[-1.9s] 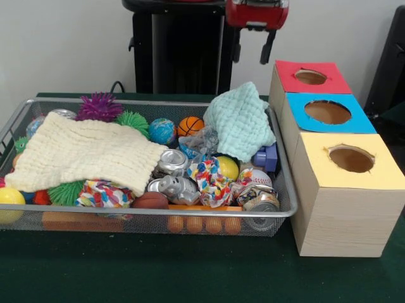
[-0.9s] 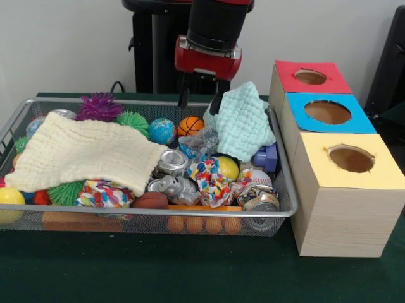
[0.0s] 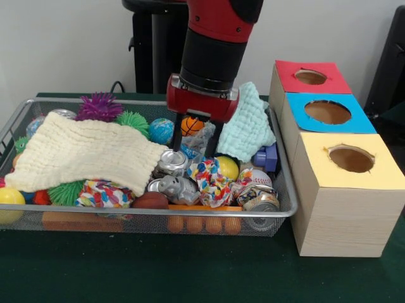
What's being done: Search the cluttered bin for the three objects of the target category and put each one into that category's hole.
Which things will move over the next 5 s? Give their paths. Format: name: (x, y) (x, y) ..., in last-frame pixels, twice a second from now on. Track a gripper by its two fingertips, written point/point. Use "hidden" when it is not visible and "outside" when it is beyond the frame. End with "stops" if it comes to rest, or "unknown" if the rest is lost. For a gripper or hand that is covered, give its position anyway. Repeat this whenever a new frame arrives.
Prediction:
crumpled polka-dot paper: (216, 183) (216, 183) (216, 183) (216, 183) (216, 183) (216, 183) (215, 185) (211, 185) (226, 169) (264, 125) (304, 100)
gripper: (201, 155)/(176, 150) (204, 159)/(180, 154) (202, 157)/(178, 151) (207, 163)/(182, 156) (224, 171)/(200, 164) (215, 176)/(193, 169) (205, 186)/(183, 178) (189, 183)/(189, 183) (197, 170)/(197, 170) (239, 117)/(239, 117) (272, 89)/(272, 89)

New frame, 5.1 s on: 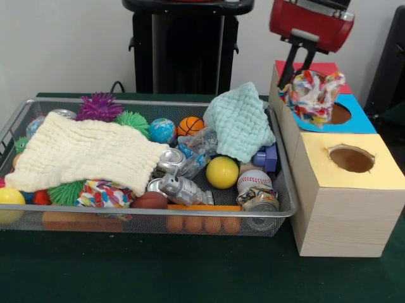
crumpled polka-dot paper: (312, 97) (363, 112) (361, 138) (354, 143) (353, 145) (352, 144) (347, 144) stops
gripper: (279, 88)/(279, 88) (333, 99)/(333, 99) (336, 125)/(336, 125) (326, 135)/(326, 135) (337, 143)/(313, 132) (344, 138)/(317, 127) (361, 120)/(333, 109) (358, 113)/(341, 106) (340, 110)/(340, 110) (347, 114)/(347, 114) (357, 120)/(357, 120)

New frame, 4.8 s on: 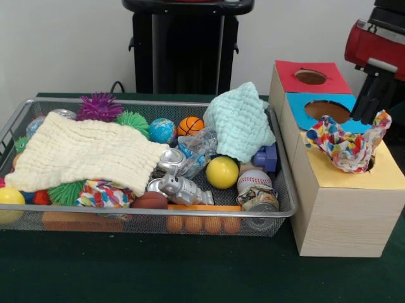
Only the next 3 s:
crumpled polka-dot paper: (347, 144) (345, 148) (343, 152) (342, 154) (346, 152) (353, 152) (356, 156)
gripper: (356, 116)/(356, 116) (352, 134)/(352, 134) (339, 159)/(339, 159) (340, 165)/(340, 165) (342, 164)/(342, 164) (347, 164)/(347, 164) (349, 172)/(349, 172)

